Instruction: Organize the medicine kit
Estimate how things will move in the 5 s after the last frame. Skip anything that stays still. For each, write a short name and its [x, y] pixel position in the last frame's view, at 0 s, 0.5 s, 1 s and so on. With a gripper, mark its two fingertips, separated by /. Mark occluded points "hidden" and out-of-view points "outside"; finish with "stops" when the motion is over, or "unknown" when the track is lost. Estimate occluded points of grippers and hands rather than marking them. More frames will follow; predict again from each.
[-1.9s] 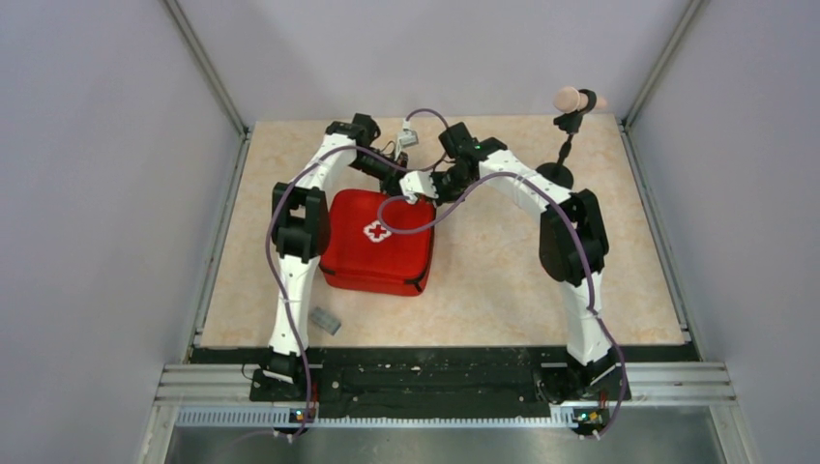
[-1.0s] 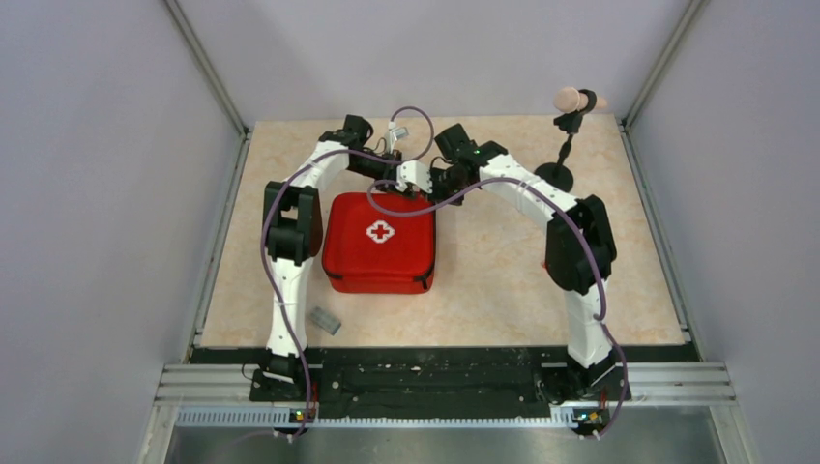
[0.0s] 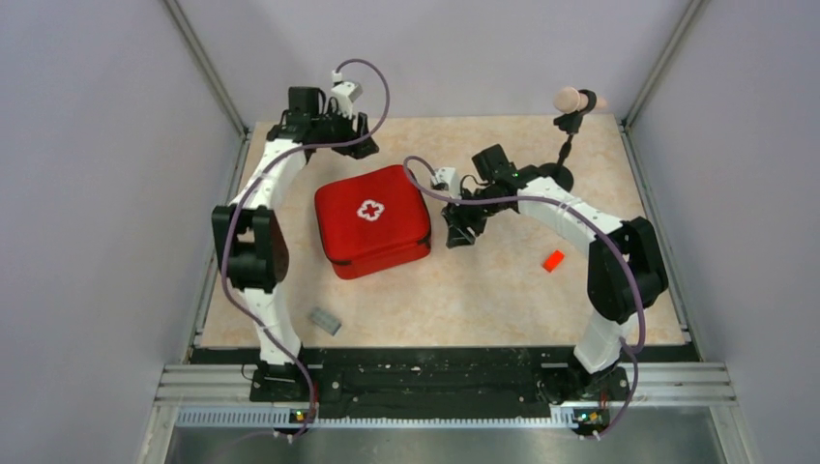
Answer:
red first aid kit: [373, 220] [369, 219] [367, 218] [370, 217] [372, 217] [378, 222] [383, 226] [392, 225] [409, 225] [416, 224] [421, 219]
robot's left gripper: [363, 142]/[378, 149] [342, 200]/[359, 202] [335, 208]/[353, 209] [354, 221]/[366, 238] [311, 225]/[331, 222] [368, 150]/[377, 149] [318, 162]/[334, 158] [338, 227]/[350, 221] [375, 151]/[393, 149] [342, 207]/[358, 200] [378, 193]/[382, 192]
robot's right gripper: [448, 245]/[453, 232] [422, 255]/[430, 243] [425, 242]/[426, 242] [434, 227]/[434, 226] [414, 194]/[422, 187] [439, 236]/[445, 227] [412, 152]/[420, 137] [408, 186]/[408, 185] [455, 218]/[462, 214] [423, 164]/[430, 147] [419, 172]/[420, 169]

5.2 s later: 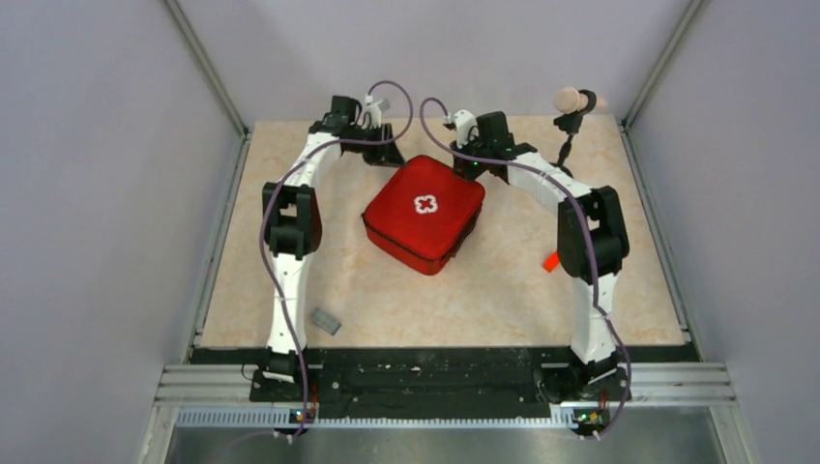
robot's left gripper: [398, 165]/[405, 164] [337, 139]/[348, 139] [376, 199]/[384, 199] [356, 197]/[365, 209] [361, 202]/[361, 217] [371, 215]/[370, 221] [370, 219]/[370, 219] [352, 227]/[352, 227] [348, 204]/[348, 204] [352, 185]/[352, 185] [345, 197]/[345, 197]
robot's right gripper: [455, 174]/[456, 173] [457, 193]/[466, 182] [445, 200]/[449, 190] [433, 183]/[438, 172] [433, 185]/[437, 175] [433, 187]/[438, 176] [434, 187]/[439, 176] [437, 211]/[439, 195] [411, 178]/[414, 158] [414, 173]/[422, 158] [421, 175]/[430, 166]

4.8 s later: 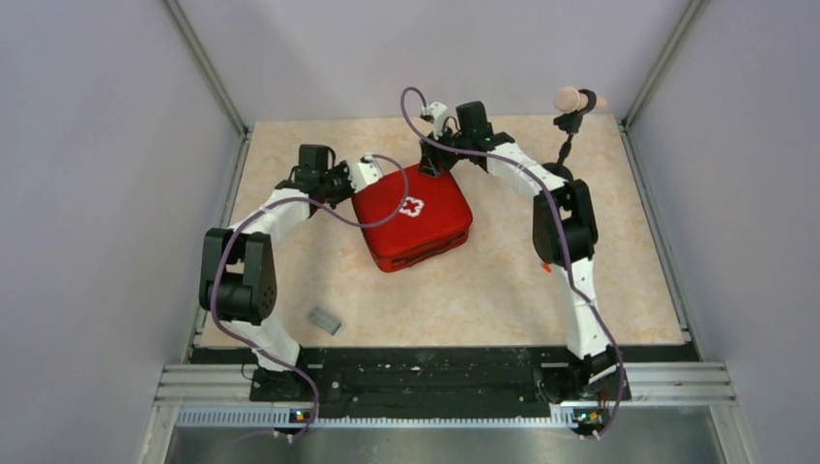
red first aid kit: [411, 217] [407, 224] [403, 231] [396, 232] [389, 235] [386, 239] [388, 243] [403, 251] [408, 254] [417, 254] [428, 254]
robot's left gripper: [346, 189]/[346, 189] [342, 207]/[342, 207] [340, 203]/[340, 203] [357, 181]/[357, 181] [347, 183]/[347, 183] [336, 201]/[336, 201] [335, 197]/[335, 197] [365, 194]/[365, 194] [364, 195]/[364, 195] [355, 201]/[355, 201] [331, 169]/[340, 179]
robot's right gripper: [421, 172]/[431, 162] [419, 185]/[426, 173] [404, 189]/[407, 174] [428, 193]/[428, 193] [428, 194]/[428, 193] [423, 200]/[424, 196] [391, 211]/[392, 194] [378, 203]/[380, 197] [383, 207]/[383, 206] [387, 208]/[387, 207] [407, 205]/[407, 203]

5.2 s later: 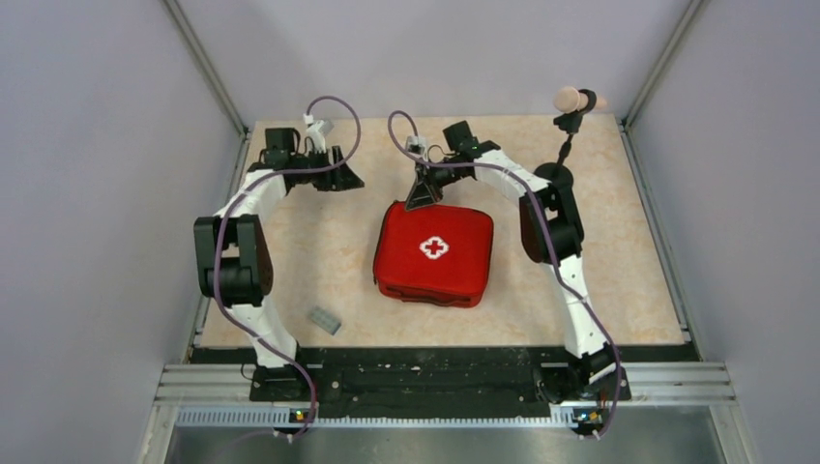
red first aid kit: [433, 254] [433, 263] [433, 269] [434, 270] [435, 270] [436, 263] [436, 260] [438, 253] [443, 237] [448, 222] [450, 217]
robot's left gripper: [352, 183]/[364, 183] [388, 206]/[392, 195] [397, 217]/[399, 209] [397, 216]/[397, 215] [378, 209]/[384, 196] [363, 188]/[377, 177] [363, 212]/[382, 202] [387, 248]/[392, 248] [381, 241]/[388, 252] [370, 197]/[378, 213] [381, 222]/[377, 236]
robot's right gripper: [405, 209]/[405, 208] [399, 224]/[398, 222] [399, 225]/[399, 223] [399, 226]/[398, 224] [401, 225]/[401, 223] [394, 188]/[394, 187] [444, 195]/[460, 179] [479, 221]/[487, 217] [430, 157]/[441, 151] [441, 162]/[452, 149] [449, 178]/[459, 164]

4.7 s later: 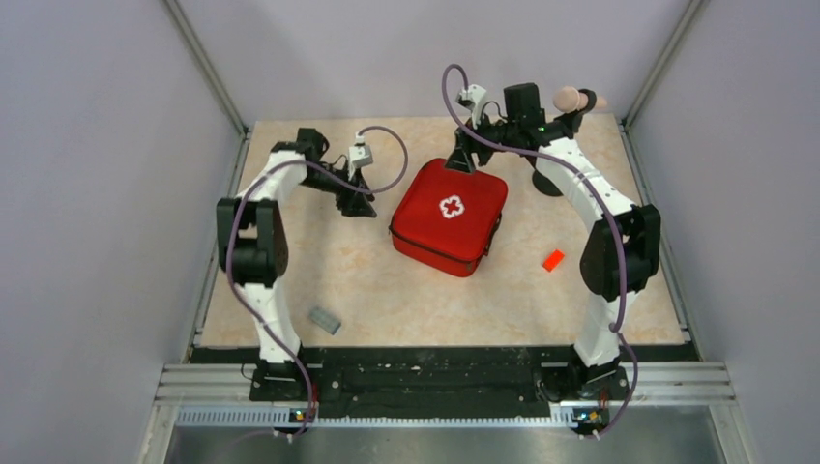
robot's left gripper: [375, 200]/[377, 214] [384, 232]/[380, 246] [388, 230]/[386, 243] [397, 231]/[395, 239] [385, 222]/[385, 222] [379, 224]/[384, 224] [389, 249]/[388, 235] [397, 243]/[396, 229] [395, 240]/[394, 233] stops
robot's right gripper: [444, 166]/[454, 153] [450, 179]/[460, 165] [451, 180]/[461, 166] [452, 183]/[461, 169] [456, 194]/[465, 181] [453, 195]/[463, 183] [453, 204]/[463, 193] stops

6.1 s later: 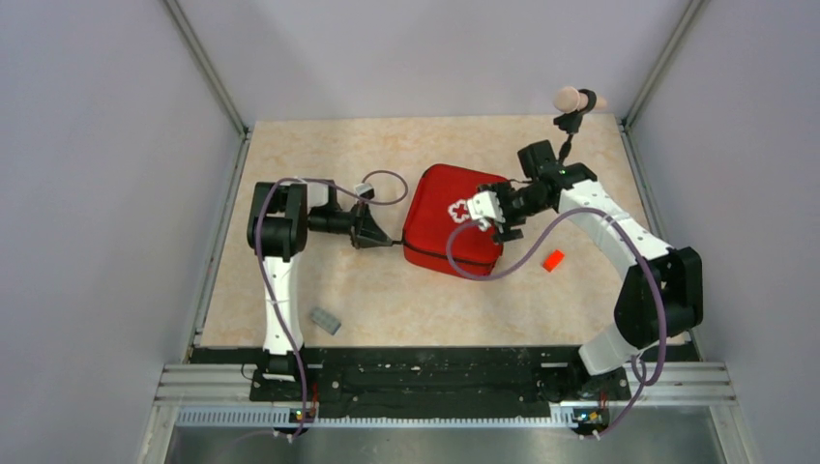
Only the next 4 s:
robot's left gripper: [393, 242]/[393, 242] [391, 243]/[390, 235] [362, 232]/[375, 235] [386, 201]/[391, 216] [402, 236]/[398, 244] [405, 242]/[402, 248] [399, 251]/[399, 251] [361, 201]/[383, 209] [370, 251]/[386, 258]
robot's right gripper: [489, 236]/[480, 207] [484, 247]/[467, 224] [466, 243]/[456, 219] [457, 239]/[452, 215] [458, 239]/[454, 214] [458, 240]/[454, 216] [457, 239]/[455, 215] [453, 236]/[453, 212] [458, 236]/[460, 211]

